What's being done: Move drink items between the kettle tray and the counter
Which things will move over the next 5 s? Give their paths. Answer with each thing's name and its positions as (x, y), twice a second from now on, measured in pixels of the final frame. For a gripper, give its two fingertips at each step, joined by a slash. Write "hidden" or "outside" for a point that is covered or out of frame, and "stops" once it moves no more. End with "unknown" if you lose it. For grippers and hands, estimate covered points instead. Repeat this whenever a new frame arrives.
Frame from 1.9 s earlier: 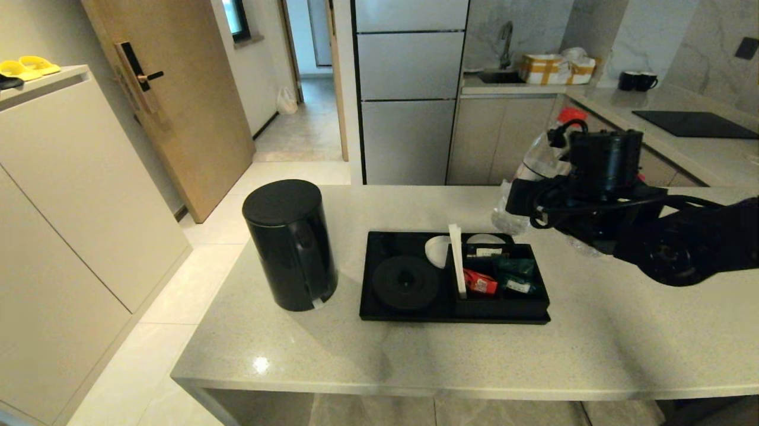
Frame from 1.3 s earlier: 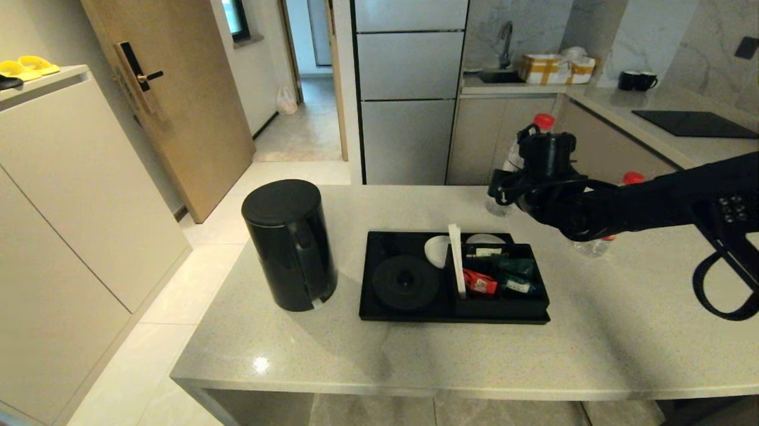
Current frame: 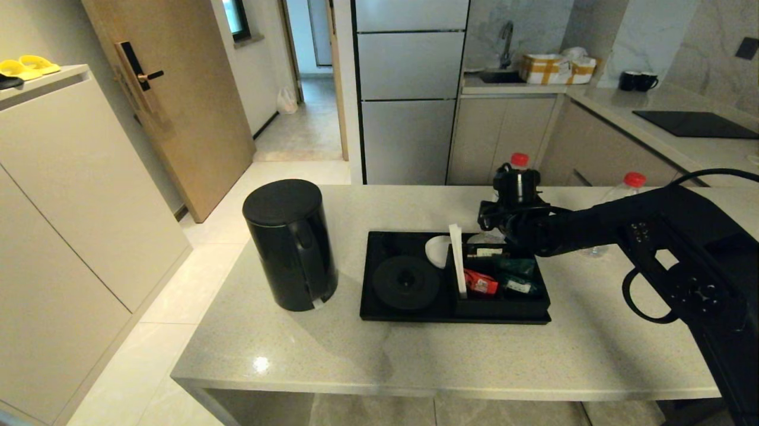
clear water bottle with red cap: (504, 202) (500, 204) (496, 202) (499, 202) (500, 204) (497, 210) (495, 218) stops
robot's right gripper: (485, 209)/(505, 212) (478, 216)/(499, 218) (475, 218)/(502, 219) (471, 217)/(508, 220) (470, 213)/(511, 216) (472, 206)/(517, 210) (470, 194)/(517, 198) (469, 192)/(517, 196) (467, 198)/(514, 202) (465, 205)/(511, 208) (472, 206)/(505, 208)

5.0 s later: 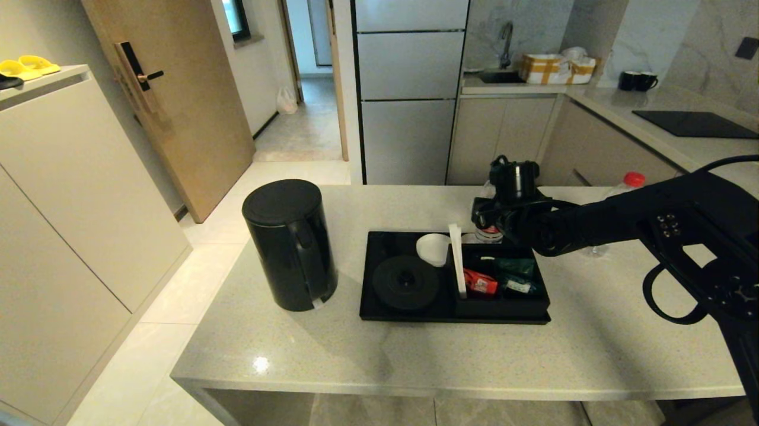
clear water bottle with red cap: (490, 218) (494, 213) (498, 209) (502, 207) (504, 211) (506, 215) (508, 218) stops
robot's right gripper: (472, 206)/(505, 208) (481, 204)/(503, 205) (485, 197)/(507, 199) (488, 195)/(511, 198) (493, 194)/(516, 196) (492, 202)/(515, 204) (492, 206)/(514, 208) (492, 208)/(515, 210) (487, 207)/(519, 210) (483, 203)/(525, 207) (490, 179)/(537, 187)

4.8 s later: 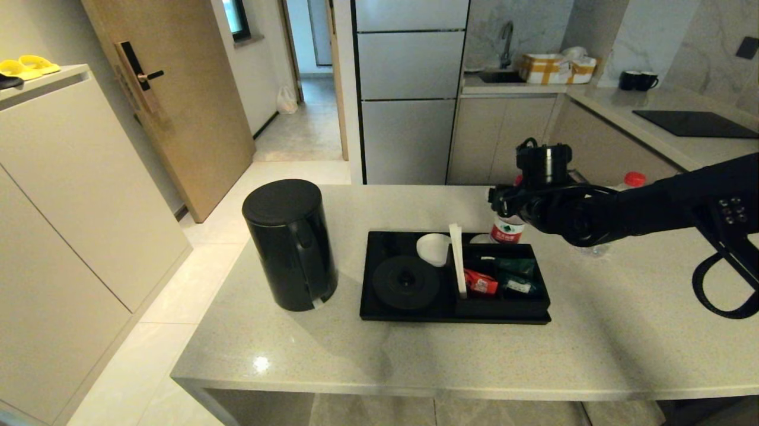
clear water bottle with red cap: (608, 217) (608, 217) (608, 217) (608, 217) (608, 217) (608, 217) (607, 217) (606, 217) (605, 216) (604, 209) (605, 181)
robot's right gripper: (486, 193)/(531, 198) (503, 158)/(553, 168) (544, 157)/(600, 166) (555, 185)/(613, 189) (570, 194)/(629, 198) (585, 201)/(643, 209) (582, 201)/(637, 207) (575, 206)/(627, 211) (576, 208)/(622, 213) (587, 206)/(613, 209) (593, 174)/(618, 181)

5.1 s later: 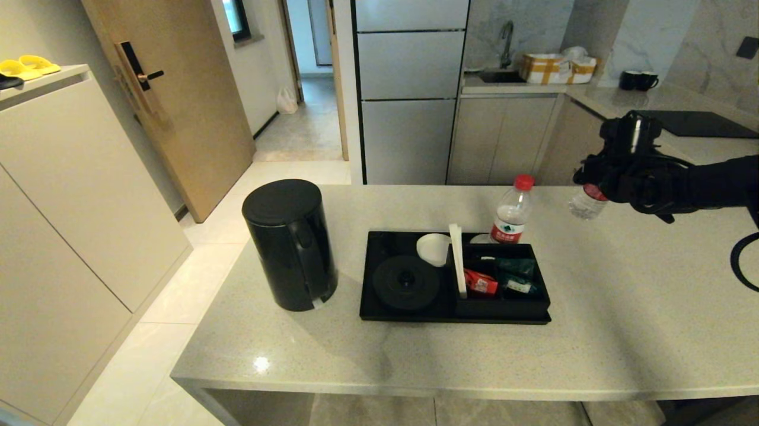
clear water bottle with red cap: (605, 178) (575, 162) (544, 146) (515, 144) (489, 171) (466, 196) (461, 209) (461, 214) (460, 217) (457, 210) (447, 217)
robot's right gripper: (592, 168)/(617, 176) (584, 120)/(610, 133) (548, 108)/(576, 121) (488, 133)/(513, 141) (458, 153)/(481, 157) (448, 187)/(470, 187) (447, 198)/(468, 198) (446, 203)/(468, 202) (446, 206)/(467, 206) (443, 197)/(465, 197) (431, 205)/(453, 205)

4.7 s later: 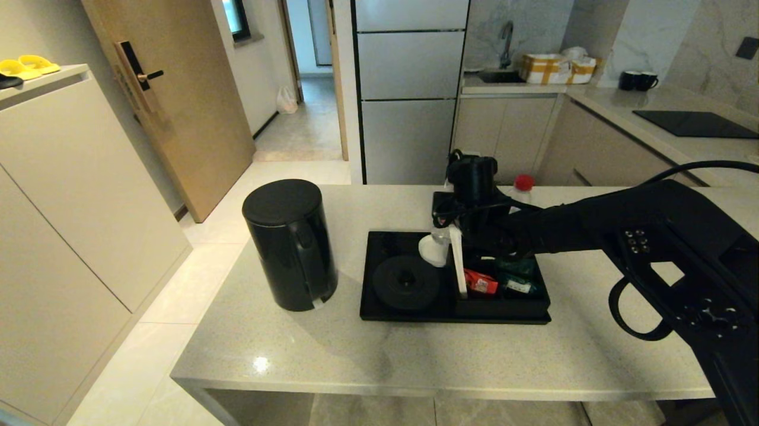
clear water bottle with red cap: (454, 207) (443, 222) (444, 222) (445, 222) (448, 221) (449, 221) (446, 223) stops
robot's right gripper: (439, 197)/(462, 197) (426, 213)/(448, 212) (422, 221)/(444, 220) (433, 216)/(454, 214) (437, 216)/(459, 214) (436, 215)/(458, 214) (424, 224)/(451, 222) (417, 225)/(455, 222) (420, 218)/(463, 214) (426, 206)/(471, 203) (415, 209)/(463, 206)

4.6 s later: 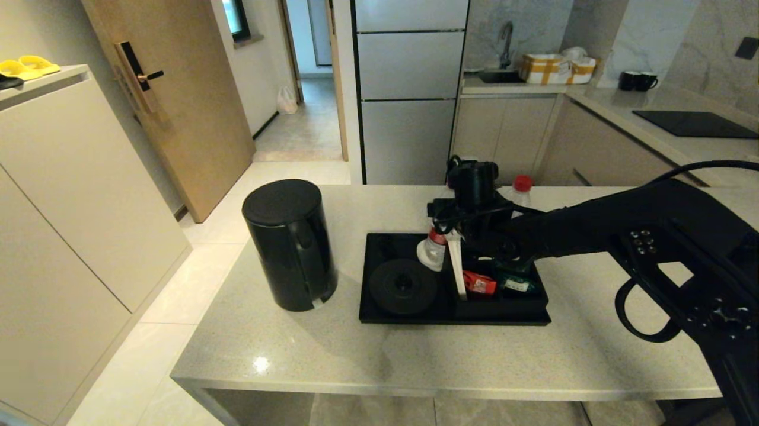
robot's right gripper: (426, 205)/(472, 203) (414, 207)/(463, 204) (424, 183)/(477, 182) (444, 153)/(491, 155) (511, 132)/(513, 132) (675, 107)/(678, 107) outside outside outside outside outside

